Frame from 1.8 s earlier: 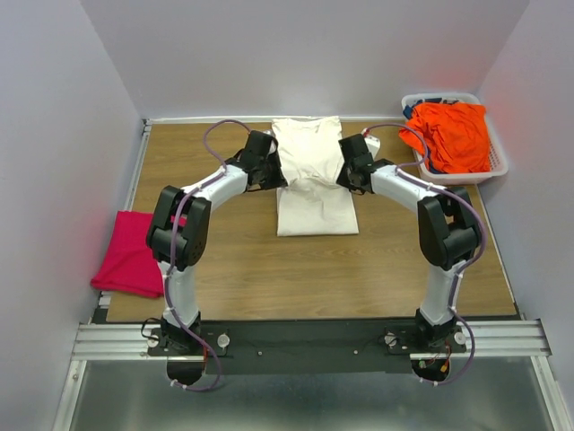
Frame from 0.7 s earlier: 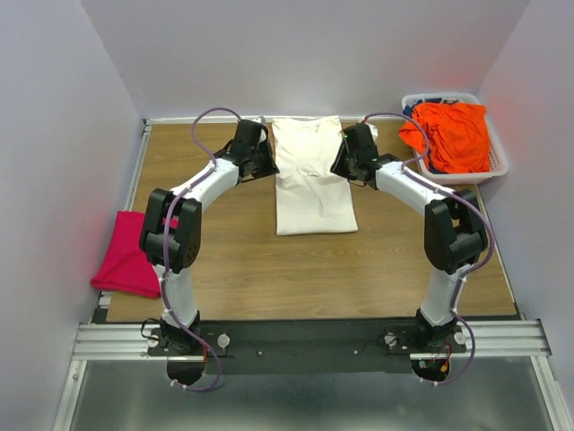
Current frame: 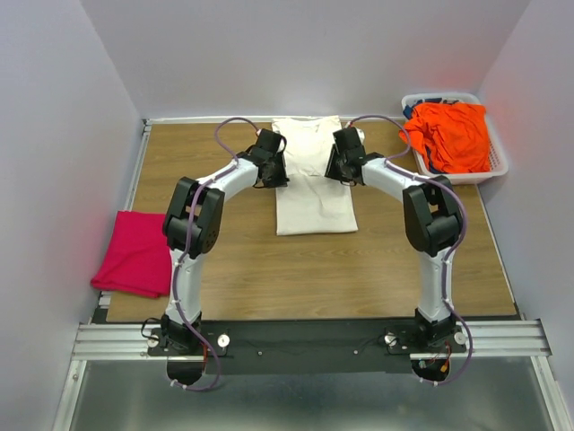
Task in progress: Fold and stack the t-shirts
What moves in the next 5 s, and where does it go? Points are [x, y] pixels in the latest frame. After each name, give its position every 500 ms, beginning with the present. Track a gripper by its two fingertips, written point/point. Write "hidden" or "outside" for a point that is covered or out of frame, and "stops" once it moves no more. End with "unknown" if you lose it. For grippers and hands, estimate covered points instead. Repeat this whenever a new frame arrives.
robot's left gripper: [285, 184]/[285, 184] [280, 185]/[280, 185] [280, 185]/[280, 185] [280, 185]/[280, 185] [280, 186]/[280, 186] [280, 185]/[280, 185] [280, 185]/[280, 185] [280, 185]/[280, 185] [279, 184]/[279, 184] [293, 171]/[293, 171] [302, 182]/[302, 182]
robot's right gripper: [327, 174]/[334, 176] [337, 172]/[344, 174] [338, 172]/[345, 173] [341, 174]/[341, 174] [344, 170]/[346, 171] [339, 172]/[346, 174] [342, 177]/[342, 177] [347, 172]/[347, 172] [345, 170]/[353, 172] [339, 164]/[348, 166] [323, 180]/[332, 180]

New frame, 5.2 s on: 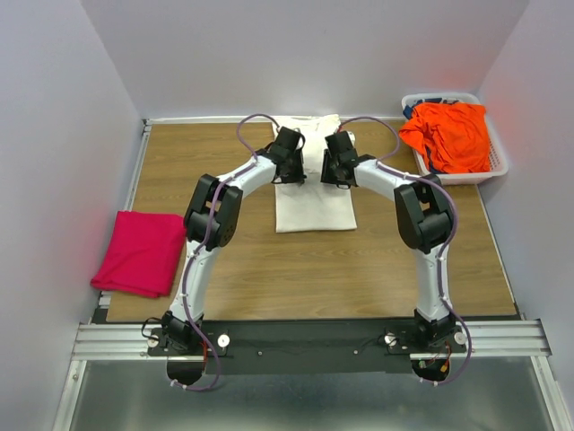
white t-shirt: [312, 174] [311, 177] [314, 201] [313, 215] [312, 227] stops
robot's left gripper: [301, 181]/[301, 181] [300, 188]/[300, 188] [301, 215]/[301, 215] [299, 241]/[299, 241] [292, 228]/[292, 228] [288, 218]/[289, 218] [282, 225]/[282, 225] [280, 234]/[280, 234] stops
robot's right gripper: [325, 179]/[334, 180] [328, 187]/[338, 188] [332, 211]/[342, 213] [333, 242]/[343, 243] [335, 232]/[345, 234] [343, 230]/[350, 232] [349, 228]/[351, 228] [352, 228]/[352, 228] [350, 228]/[354, 229] [352, 230]/[352, 230] [357, 234]/[357, 234]

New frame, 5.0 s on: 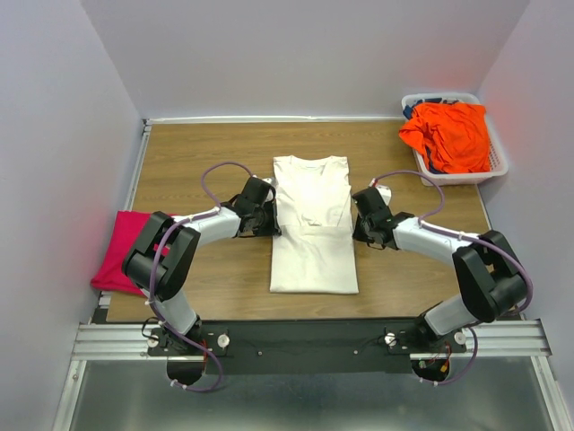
robot's left gripper: [281, 233]/[281, 233] [281, 233]/[281, 233] [281, 233]/[281, 233] [280, 232]/[280, 232] [262, 247]/[271, 246] [266, 290]/[275, 288] [271, 292]/[280, 290] [269, 291]/[278, 288] [271, 289]/[278, 287] [275, 283]/[275, 283] [279, 283]/[279, 283]
robot's right gripper: [357, 234]/[358, 234] [347, 226]/[353, 227] [352, 229]/[352, 229] [351, 229]/[362, 231] [351, 252]/[364, 256] [351, 293]/[361, 299] [351, 291]/[361, 298] [352, 285]/[360, 291] [351, 284]/[357, 288] [354, 283]/[354, 283] [360, 280]/[360, 280]

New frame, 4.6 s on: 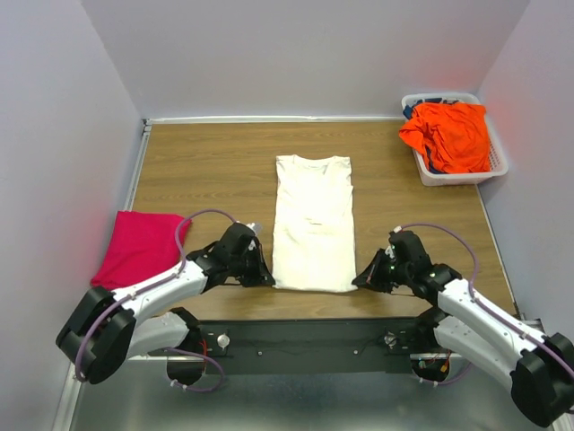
white t-shirt: [314, 225] [317, 229] [320, 232] [321, 221] [321, 207] [321, 194] stops
robot's left gripper: [275, 282]/[275, 282] [280, 285]/[280, 285] [286, 270]/[286, 270] [287, 244]/[287, 244] [285, 176]/[285, 176] [280, 170]/[286, 167] [271, 184]/[278, 180] [282, 198]/[289, 195] [282, 196]/[289, 193] [287, 197]/[289, 197] [294, 197]/[294, 197]
robot's right gripper: [354, 282]/[354, 282] [363, 280]/[363, 280] [372, 266]/[372, 266] [371, 242]/[371, 242] [351, 173]/[351, 173] [347, 158]/[360, 164] [353, 169]/[370, 176] [348, 170]/[366, 176] [349, 177]/[366, 182] [346, 180]/[363, 185] [349, 186]/[356, 188]

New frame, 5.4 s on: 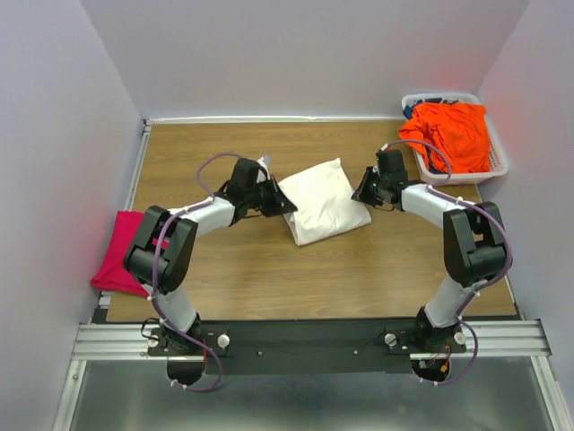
white t-shirt: [322, 203] [322, 206] [322, 209] [321, 212] [319, 215] [317, 218] stops
robot's left gripper: [297, 208]/[297, 208] [291, 230]/[295, 228] [293, 193]/[293, 193] [294, 204]/[294, 204] [288, 179]/[289, 179] [278, 199]/[278, 199] [278, 226]/[278, 226] [273, 210]/[273, 210] [281, 197]/[281, 197] [277, 200]/[277, 200] [266, 194]/[280, 191]
robot's right gripper: [353, 198]/[354, 198] [347, 197]/[355, 200] [327, 216]/[335, 216] [316, 242]/[324, 241] [298, 237]/[307, 236] [322, 176]/[326, 177] [332, 184]/[334, 185] [334, 179]/[337, 180] [333, 204]/[337, 205] [347, 217]/[352, 220] [349, 211]/[357, 214]

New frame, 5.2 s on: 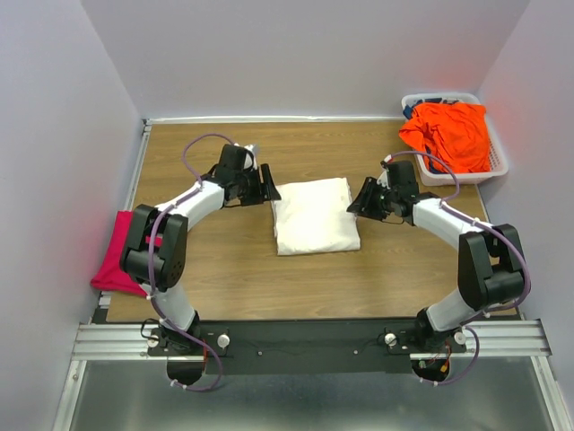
white t-shirt: [315, 217] [315, 217] [315, 217] [310, 212] [257, 175] [214, 180] [183, 192] [167, 201] [157, 201] [151, 200] [149, 201]
robot's left gripper: [264, 201]/[280, 198] [266, 222]/[282, 218] [279, 218]/[290, 215] [282, 213]/[282, 213] [229, 172]/[229, 172] [178, 181]/[178, 181] [152, 185]/[152, 185] [140, 189]/[140, 189] [132, 180]/[132, 180] [127, 178]/[127, 178] [125, 187]/[125, 187]
robot's right gripper: [349, 209]/[357, 213] [348, 211]/[357, 214] [348, 211]/[357, 214] [348, 212]/[357, 215] [347, 213]/[356, 216] [345, 215]/[353, 218] [341, 217]/[350, 220] stops

